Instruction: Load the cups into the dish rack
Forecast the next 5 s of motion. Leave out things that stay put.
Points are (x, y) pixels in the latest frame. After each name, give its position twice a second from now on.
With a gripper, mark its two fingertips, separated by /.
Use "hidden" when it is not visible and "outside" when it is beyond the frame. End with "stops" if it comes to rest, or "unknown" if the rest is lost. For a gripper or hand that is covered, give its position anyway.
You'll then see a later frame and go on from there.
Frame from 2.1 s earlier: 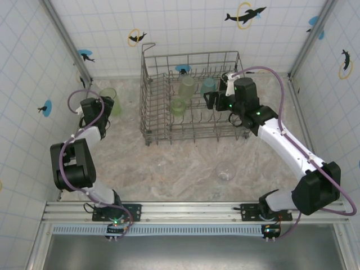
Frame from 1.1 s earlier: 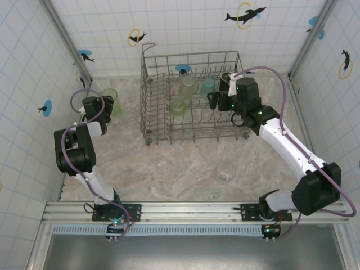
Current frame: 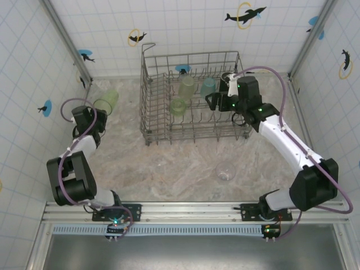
tall green translucent cup: (106, 102) (102, 98) (106, 95) (116, 90) (132, 84) (151, 87) (158, 87) (158, 88) (157, 88) (171, 90) (184, 92)
robot's left gripper: (104, 112)/(104, 111) (100, 108)/(100, 107) (105, 106)/(105, 106) (107, 103)/(107, 102) (128, 94)/(128, 93) (147, 97)/(147, 96) (154, 95)/(154, 94) (154, 96)/(154, 95) (156, 96)/(157, 90) (153, 98)/(157, 90) (138, 103)/(148, 94)
robot's right gripper: (207, 97)/(225, 96) (199, 98)/(216, 98) (187, 93)/(205, 94) (180, 90)/(197, 91) (174, 85)/(187, 88) (169, 75)/(178, 79) (167, 76)/(174, 83) (164, 75)/(168, 83) (163, 72)/(165, 80) (180, 70)/(184, 77) (192, 73)/(200, 79)

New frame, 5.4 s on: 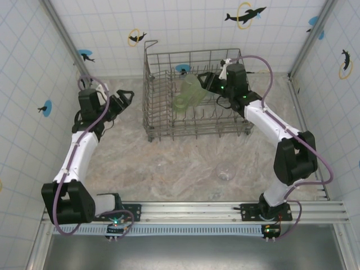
tall green translucent cup: (194, 94) (206, 91) (214, 87) (213, 89) (208, 94) (205, 100) (205, 103) stops
robot's left gripper: (122, 105)/(133, 93) (116, 110)/(131, 101) (114, 116)/(130, 108) (112, 116)/(128, 108) (112, 116)/(128, 108) (113, 119)/(129, 111) (113, 120)/(129, 111) (113, 120)/(129, 112) (113, 121)/(129, 112) (117, 119)/(132, 111) (128, 107)/(140, 100)
robot's right gripper: (199, 76)/(210, 80) (207, 75)/(220, 78) (212, 73)/(226, 75) (208, 77)/(222, 79) (203, 82)/(216, 83) (201, 86)/(214, 86) (199, 89)/(215, 89) (200, 82)/(220, 83) (202, 93)/(223, 95) (206, 107)/(226, 108) (219, 108)/(238, 111)

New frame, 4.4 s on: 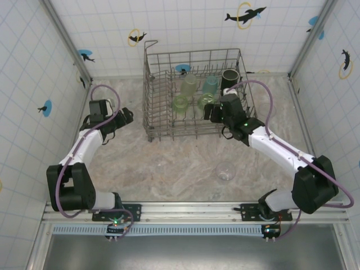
small clear faceted cup: (131, 117) (131, 117) (131, 117) (131, 115) (129, 109) (131, 98) (135, 79) (151, 73) (166, 75) (174, 76) (180, 78)
robot's left gripper: (116, 122)/(132, 114) (126, 105)/(140, 98) (134, 112)/(140, 109) (132, 112)/(132, 112) (123, 114)/(124, 114) (129, 94)/(130, 93) (130, 76)/(130, 75) (146, 72)/(146, 71) (162, 72)/(162, 72) (170, 73)/(170, 73) (176, 75)/(176, 75)
robot's right gripper: (206, 107)/(226, 108) (215, 107)/(234, 110) (221, 108)/(240, 112) (220, 108)/(238, 112) (216, 107)/(233, 111) (208, 107)/(224, 111) (204, 107)/(219, 112) (200, 100)/(215, 105) (197, 86)/(206, 93) (190, 76)/(195, 86) (186, 72)/(188, 84)

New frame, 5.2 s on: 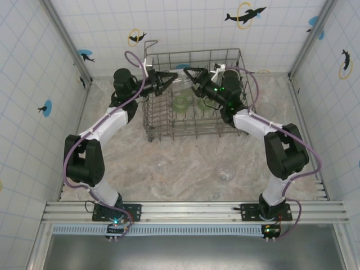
small clear faceted cup: (182, 79) (182, 84) (182, 89) (177, 102) (169, 105) (162, 111) (156, 118) (155, 120) stops
robot's left gripper: (177, 76)/(177, 76) (177, 81)/(178, 74) (147, 69)/(151, 60) (122, 91)/(133, 81) (115, 113)/(128, 103) (113, 119)/(126, 109) stops
robot's right gripper: (185, 68)/(187, 79) (185, 73)/(188, 81) (186, 79)/(196, 81) (174, 94)/(186, 89) (165, 106)/(173, 97) (156, 114)/(162, 104) (150, 121)/(155, 111) (149, 124)/(155, 112) (150, 126)/(158, 110) (149, 117)/(159, 101) (160, 113)/(172, 96)

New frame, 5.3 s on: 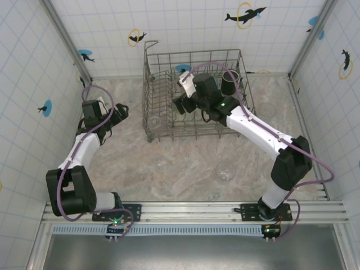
large clear cup: (265, 114) (265, 114) (265, 114) (265, 114) (265, 115) (266, 114) (267, 101) (241, 77) (194, 76) (177, 81) (170, 80)
robot's left gripper: (113, 117)/(127, 108) (109, 115)/(123, 106) (107, 115)/(122, 105) (107, 115)/(122, 105) (106, 115)/(121, 105) (106, 115)/(121, 105) (107, 101)/(121, 91) (120, 87)/(126, 75) (147, 84)/(149, 70) (158, 82)/(158, 68) (162, 82)/(161, 67)
robot's right gripper: (174, 100)/(191, 87) (210, 81)/(232, 78) (251, 84)/(271, 91) (268, 100)/(283, 110) (268, 112)/(277, 119) (272, 118)/(273, 119) (275, 105)/(276, 105) (244, 79)/(245, 79) (199, 76)/(199, 76) (182, 83)/(182, 83) (176, 79)/(177, 79)

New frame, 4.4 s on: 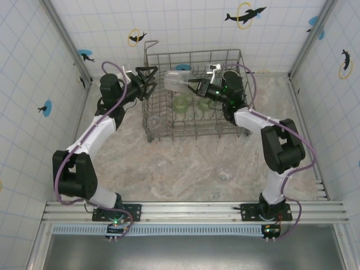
large clear cup: (178, 81) (171, 80) (168, 79) (166, 80) (162, 80) (167, 87) hidden hidden hidden hidden hidden
robot's left gripper: (156, 83)/(157, 69) (162, 82)/(161, 67) (164, 82)/(164, 71) (166, 80)/(167, 70) (151, 75)/(162, 71) (158, 84)/(171, 85) (158, 90)/(170, 93) (156, 93)/(168, 96) (153, 95)/(165, 98) (151, 97)/(166, 100) (149, 95)/(167, 98)
robot's right gripper: (184, 81)/(185, 81) (177, 80)/(177, 80) (173, 80)/(173, 80) (174, 81)/(175, 83) (203, 81)/(210, 84) (217, 96)/(225, 100) (221, 100)/(230, 103) (224, 100)/(232, 104) stops

